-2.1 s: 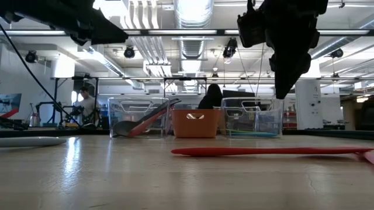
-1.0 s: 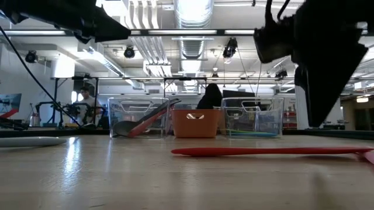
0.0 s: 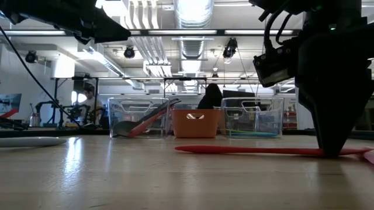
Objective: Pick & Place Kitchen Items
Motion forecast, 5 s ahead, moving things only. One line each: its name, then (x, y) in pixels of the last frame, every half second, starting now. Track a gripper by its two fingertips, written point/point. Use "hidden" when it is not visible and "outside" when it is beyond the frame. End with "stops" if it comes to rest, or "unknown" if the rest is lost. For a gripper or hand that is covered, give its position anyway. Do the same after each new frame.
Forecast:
red silicone spatula: (275, 151) (272, 144) (272, 143) (273, 133) (271, 101) (259, 66) (257, 72) (255, 83) (250, 98) (254, 114) (253, 121)
robot's right gripper: (319, 165)/(317, 161) (320, 164)/(320, 162) (330, 161)/(328, 160) (326, 144)/(324, 145) (319, 103)/(318, 104) (282, 70)/(285, 72) (271, 74)/(275, 76) (269, 86)/(272, 88) (264, 99)/(268, 100) (266, 112)/(270, 112) (267, 120)/(270, 120)

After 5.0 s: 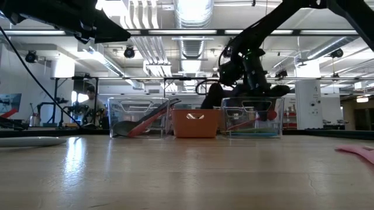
red silicone spatula: (253, 121) (254, 125) (253, 128) (252, 131) stops
robot's left gripper: (126, 37)/(129, 34) (126, 37)/(129, 34) (126, 37)/(129, 34) (126, 37)/(129, 34) (126, 37)/(129, 34) (125, 41)/(128, 38) (113, 63)/(115, 58) (69, 72)/(73, 63) outside outside outside
robot's right gripper: (267, 120)/(270, 120) (268, 127)/(272, 127) (263, 128)/(273, 127) (256, 117)/(267, 118) (248, 79)/(257, 83) (255, 53)/(260, 55) (254, 53)/(258, 55) (264, 68)/(267, 68) (269, 76)/(273, 76) (266, 75)/(269, 75) (265, 75)/(269, 75)

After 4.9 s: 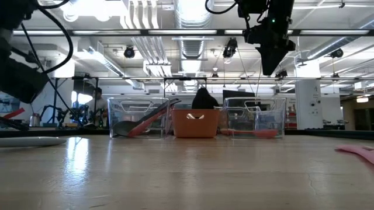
grey serving spoon: (25, 142) (25, 142) (25, 141) (42, 141) (47, 139) (52, 134) (57, 120) (61, 107) (101, 85) (127, 73) (137, 78)
robot's left gripper: outside outside outside outside outside outside (16, 133)/(15, 128) (43, 108)/(43, 103) (109, 78)/(109, 74) (134, 66)/(134, 63) (139, 70)/(140, 68)

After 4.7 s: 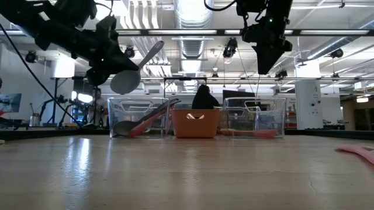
grey serving spoon: (134, 71) (138, 83) (141, 95) (143, 109) (144, 114) (142, 117) stops
robot's left gripper: (136, 69)/(137, 67) (141, 76)/(142, 74) (149, 88)/(150, 87) (143, 107)/(145, 106) (144, 116)/(145, 115) (139, 112)/(147, 105) (146, 69)/(151, 56) (132, 41)/(131, 26) (124, 48)/(120, 33) (125, 44)/(120, 29) (125, 42)/(120, 27)
robot's right gripper: (260, 74)/(264, 74) (260, 74)/(264, 74) (261, 74)/(264, 75) (261, 74)/(264, 75) (261, 74)/(264, 75) (261, 74)/(265, 75) (261, 75)/(265, 75) (263, 75)/(267, 75) (274, 67)/(280, 69) (306, 58)/(317, 63) (346, 98)/(371, 98)

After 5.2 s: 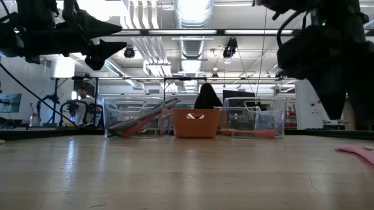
pink silicone spatula: (363, 152) (364, 152) (365, 152) (364, 152) (362, 145) (360, 139) (361, 137) (356, 128) (344, 107) (307, 92) (257, 59)
robot's right gripper: (337, 117)/(365, 120) (338, 148)/outside (334, 157)/outside (337, 163)/outside (354, 164)/outside outside outside (365, 144)/(366, 144) (323, 116)/(324, 116) (276, 89)/(277, 89) (242, 52)/(242, 52)

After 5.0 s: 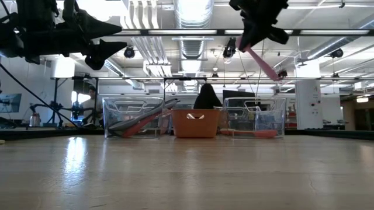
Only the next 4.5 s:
red silicone spatula: (251, 132) (251, 132) (251, 132) (251, 132) (251, 132) (251, 132) (251, 132) (247, 133) (243, 133) (243, 133)
pink silicone spatula: (257, 59) (254, 72) (250, 85) (247, 97) (247, 106) (247, 114) (247, 122) (245, 125) (243, 127) (243, 129)
clear plastic bin: (255, 117) (255, 117) (255, 117) (255, 117) (255, 117) (255, 117) (255, 117) (251, 117) (247, 117) (247, 117)
robot's right gripper: (242, 52)/(242, 52) (233, 66)/(233, 67) (228, 78)/(228, 78) (232, 96)/(232, 96) (233, 107)/(233, 107) (231, 115)/(232, 115) (231, 123)/(232, 123) (233, 134)/(234, 134) (226, 129)/(228, 129) (224, 128)/(231, 128)

